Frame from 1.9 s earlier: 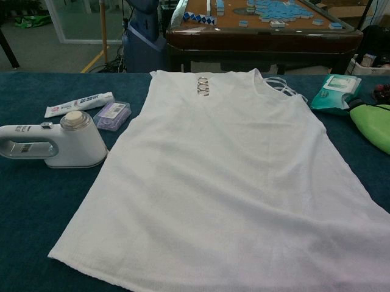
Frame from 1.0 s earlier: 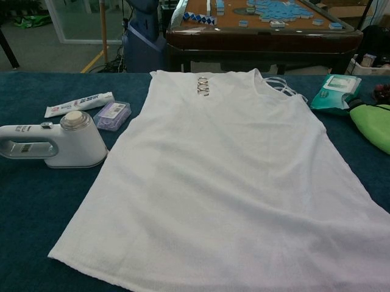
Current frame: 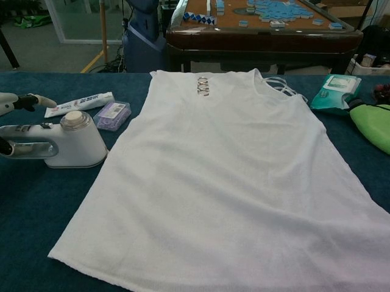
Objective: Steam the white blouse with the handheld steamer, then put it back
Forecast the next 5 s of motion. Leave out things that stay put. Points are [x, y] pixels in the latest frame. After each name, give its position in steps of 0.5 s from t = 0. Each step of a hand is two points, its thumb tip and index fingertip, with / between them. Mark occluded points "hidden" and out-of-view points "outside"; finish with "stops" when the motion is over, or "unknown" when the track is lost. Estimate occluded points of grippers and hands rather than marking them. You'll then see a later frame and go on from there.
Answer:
white handheld steamer: [59, 141] [58, 138] [60, 137] [63, 134] [66, 124] [79, 115] [118, 120] [149, 129] [164, 145] [170, 158] [162, 153]
left robot hand: [32, 149]/[56, 105] [34, 141]/[51, 113] [43, 138]/[56, 121] [50, 135]/[59, 119] [53, 128]/[62, 110] [64, 120]/[73, 100] [102, 122]/[111, 99] [132, 128]/[140, 104] [149, 144]/[155, 118] [155, 156]/[162, 131] [148, 151]/[155, 128]
right robot hand: outside outside outside outside outside outside [369, 139]/[361, 124] [344, 179]/[316, 151] [315, 227]/[278, 191] [307, 244]/[272, 206] [305, 247]/[271, 207]

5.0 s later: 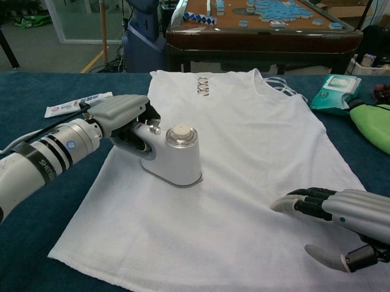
white handheld steamer: [162, 153] [149, 148] [155, 174] [168, 156] [165, 143] [158, 146] [161, 167] [147, 183] [127, 182] [142, 163] [151, 154]
left robot hand: [148, 151]/[155, 128] [136, 147]/[141, 125] [139, 171]/[147, 147] [152, 154]/[161, 129] [151, 141]/[158, 119] [145, 145]/[150, 124] [145, 163]/[153, 140] [128, 177]/[141, 154] [109, 179]/[122, 154] [124, 159]/[137, 134] [135, 150]/[145, 127]
right robot hand: [305, 247]/[271, 207] [305, 250]/[270, 209] [309, 254]/[272, 211] [310, 255]/[273, 212] [308, 255]/[272, 211] [307, 255]/[271, 211] [307, 257]/[271, 212] [306, 259]/[271, 213] [306, 260]/[271, 213] [308, 258]/[272, 213] [310, 257]/[273, 213]

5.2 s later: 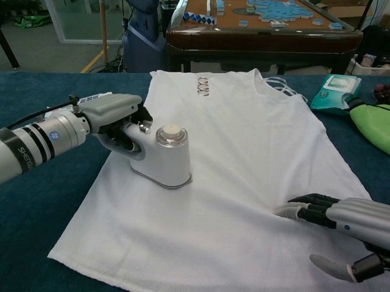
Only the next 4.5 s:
white handheld steamer: [152, 153] [148, 169] [139, 185] [117, 181] [86, 153] [55, 128] [48, 135] [54, 142] stops
left robot hand: [138, 149]/[146, 127] [130, 165]/[141, 142] [118, 178]/[133, 155] [97, 175]/[112, 151] [65, 152]/[81, 126] [36, 130]/[46, 107] [32, 137]/[41, 116] [38, 145]/[58, 113] [32, 141]/[53, 89] outside
right robot hand: [310, 257]/[274, 212] [309, 258]/[272, 213] [309, 261]/[273, 214] [314, 236]/[277, 187] [328, 169]/[286, 116] [350, 4]/[345, 0] [368, 5]/[372, 0] outside outside outside

